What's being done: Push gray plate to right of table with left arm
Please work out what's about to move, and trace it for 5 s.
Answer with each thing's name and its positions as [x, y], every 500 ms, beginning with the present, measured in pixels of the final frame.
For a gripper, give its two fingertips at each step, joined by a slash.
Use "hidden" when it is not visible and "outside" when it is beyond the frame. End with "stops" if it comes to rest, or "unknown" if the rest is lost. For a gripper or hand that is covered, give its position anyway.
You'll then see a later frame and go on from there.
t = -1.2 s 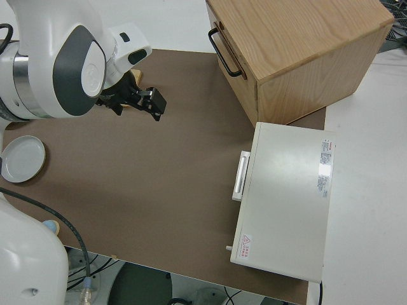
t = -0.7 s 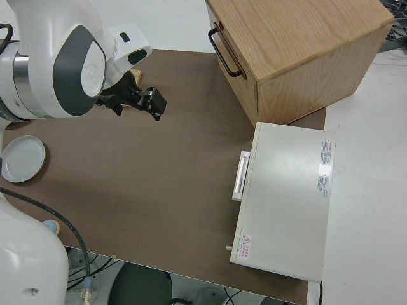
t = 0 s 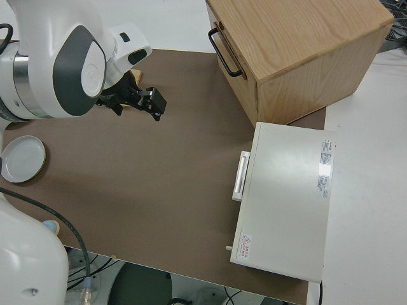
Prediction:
gray plate: [23, 159] [23, 159] [23, 159] [23, 159] [23, 159] [23, 159] [23, 159] [24, 159] [33, 160] [49, 164] [65, 167]
left gripper: outside outside outside outside outside [10, 159]/[0, 163] [10, 161]/[0, 164] [8, 163]/[2, 164] [16, 164]/[12, 165] [32, 168]/[29, 168] [47, 171]/[45, 171]

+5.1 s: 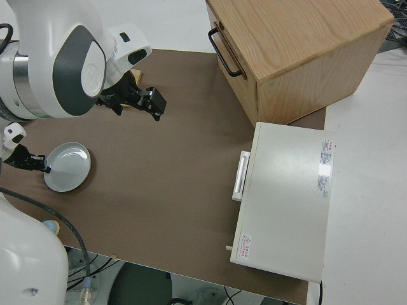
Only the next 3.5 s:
gray plate: [67, 167] [89, 175] [110, 179] [122, 181] [130, 181] stops
left gripper: [50, 172]/[47, 172] [71, 181]/[69, 181] [90, 185]/[87, 185] [103, 186]/[98, 187] [114, 186]/[104, 189] [100, 175]/[85, 179] [69, 157]/[51, 161] [39, 139]/[17, 144]

